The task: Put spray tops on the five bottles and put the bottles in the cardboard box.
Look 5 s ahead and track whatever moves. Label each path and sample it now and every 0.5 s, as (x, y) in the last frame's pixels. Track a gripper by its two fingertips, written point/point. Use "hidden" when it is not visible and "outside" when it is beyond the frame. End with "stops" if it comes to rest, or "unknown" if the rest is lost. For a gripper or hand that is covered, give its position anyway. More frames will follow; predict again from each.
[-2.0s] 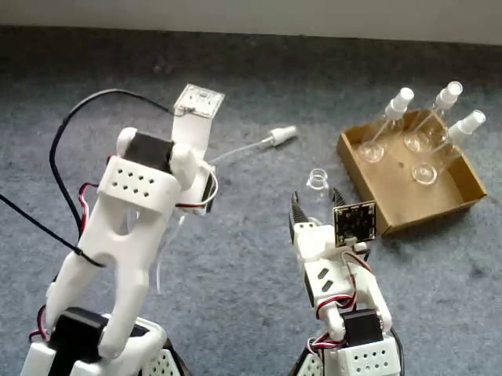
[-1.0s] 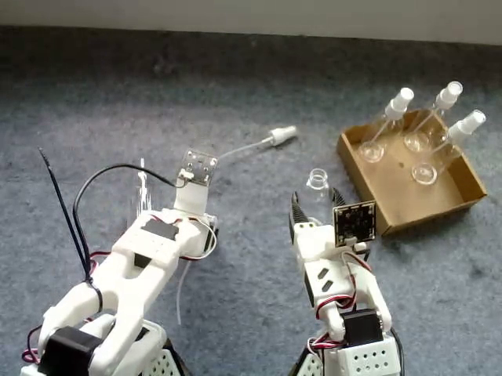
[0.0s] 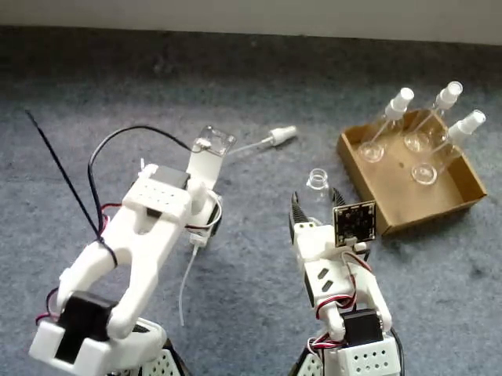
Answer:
white spray top with tube: (191, 263) (190, 263) (196, 241) (207, 204) (217, 168) (236, 151) (256, 139) (277, 128) (277, 136) (278, 145) (279, 165)
clear plastic bottle: (316, 201) (316, 201) (313, 200) (308, 198) (303, 197) (296, 199) (289, 201) (282, 204) stops
left gripper: (187, 227)/(212, 234) (188, 231)/(212, 238) (194, 210)/(219, 216) (201, 172)/(230, 178) (209, 134)/(241, 141) (226, 116)/(260, 124) (246, 103)/(281, 113) (265, 89)/(302, 101) (267, 99)/(302, 112) (268, 108)/(301, 124) (270, 132)/(300, 147)
right gripper: (295, 191)/(333, 187) (295, 191)/(333, 187) (292, 190)/(331, 186) (286, 188)/(326, 183) (281, 187)/(321, 180) (275, 189)/(314, 180) (268, 193)/(306, 181) (261, 197)/(299, 183) stops

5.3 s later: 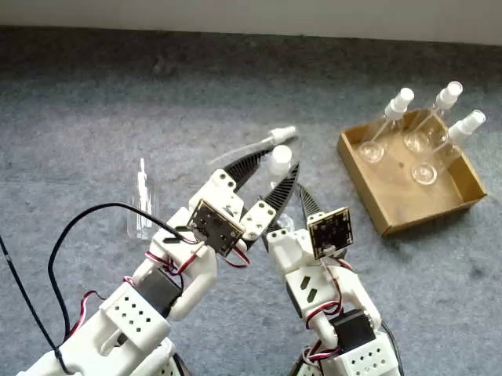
left gripper: (271, 150)/(300, 162) (263, 150)/(293, 160) (269, 151)/(299, 161) (264, 157)/(292, 169) (264, 157)/(293, 169) (268, 152)/(297, 164) (271, 153)/(299, 165) (277, 154)/(301, 169) (274, 160)/(299, 174) stops

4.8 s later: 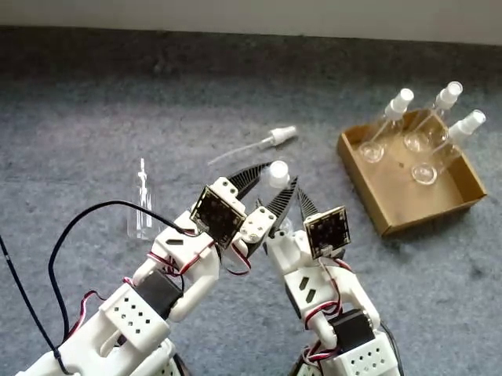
left gripper: (271, 162)/(298, 175) (275, 162)/(301, 175) (277, 161)/(302, 174) (267, 166)/(302, 178) (262, 165)/(299, 178) (256, 166)/(290, 181) (264, 159)/(293, 174) (268, 154)/(298, 169) (265, 160)/(300, 180) (262, 165)/(303, 190) (259, 169)/(304, 198)

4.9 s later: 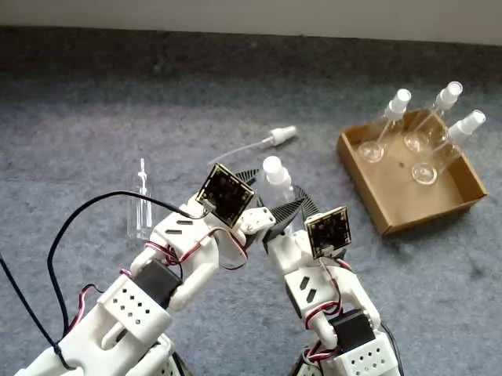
white spray top with tube: (278, 184) (278, 184) (279, 184) (279, 185) (280, 185) (280, 185) (297, 179) (325, 170) (373, 162) (398, 146) (424, 130)
clear plastic bottle: (281, 208) (281, 208) (281, 208) (281, 208) (281, 208) (281, 208) (297, 203) (323, 195) (366, 187) (391, 171) (415, 154)
left gripper: (260, 169)/(304, 198) (255, 170)/(301, 199) (223, 172)/(260, 192) (174, 176)/(194, 181) (146, 191)/(162, 192) (124, 209)/(138, 208) (121, 228)/(135, 228) (132, 249)/(147, 250) (139, 257)/(154, 259) stops
right gripper: (259, 198)/(296, 185) (259, 198)/(296, 185) (259, 199)/(296, 186) (260, 200)/(296, 188) (260, 201)/(296, 188) (260, 201)/(296, 189) (275, 194)/(314, 184) (300, 184)/(343, 176) (344, 169)/(390, 169) (369, 158)/(413, 161) (395, 140)/(440, 146)

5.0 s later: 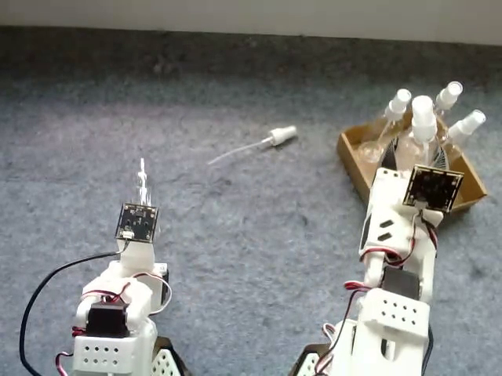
white spray top with tube: (424, 130) (430, 131) (428, 134) (417, 145) (411, 144) (408, 137) (404, 131) (401, 126) (403, 130) stops
clear plastic bottle: (415, 154) (421, 154) (419, 157) (409, 165) (404, 164) (400, 158) (397, 152) (393, 148) (392, 152) stops
clear bottle with spray top: (384, 129) (384, 129) (384, 129) (384, 129) (384, 129) (380, 127) (377, 124) stops
right gripper: (395, 140)/(440, 146) (403, 139)/(447, 145) (402, 141)/(444, 150) (394, 154)/(432, 163) (390, 152)/(428, 161) (386, 145)/(423, 154) (382, 137)/(418, 147) (378, 133)/(415, 142) (374, 143)/(418, 154) (371, 157)/(420, 168) (360, 165)/(410, 173)

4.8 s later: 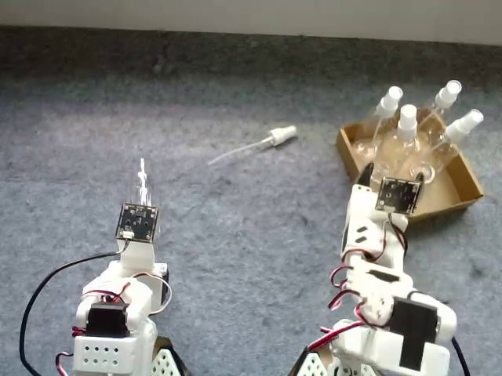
clear plastic bottle: (144, 201) (144, 201) (144, 201) (144, 201) (144, 201) (144, 201) (144, 201) (145, 200) (151, 196) hidden (254, 67)
left gripper: (139, 257)/(154, 259) (125, 258)/(139, 258) (110, 258)/(125, 256) (91, 269)/(105, 264) (71, 282)/(84, 274) (66, 287)/(78, 277) (72, 283)/(85, 275) stops
right gripper: (372, 162)/(421, 173) (343, 169)/(392, 172) (315, 176)/(363, 172) (257, 175)/(302, 166) (192, 173)/(233, 158) (137, 185)/(176, 166) (119, 201)/(158, 179) (126, 207)/(162, 187) (126, 199)/(163, 180) (162, 142)/(205, 125) (213, 66)/(265, 52)

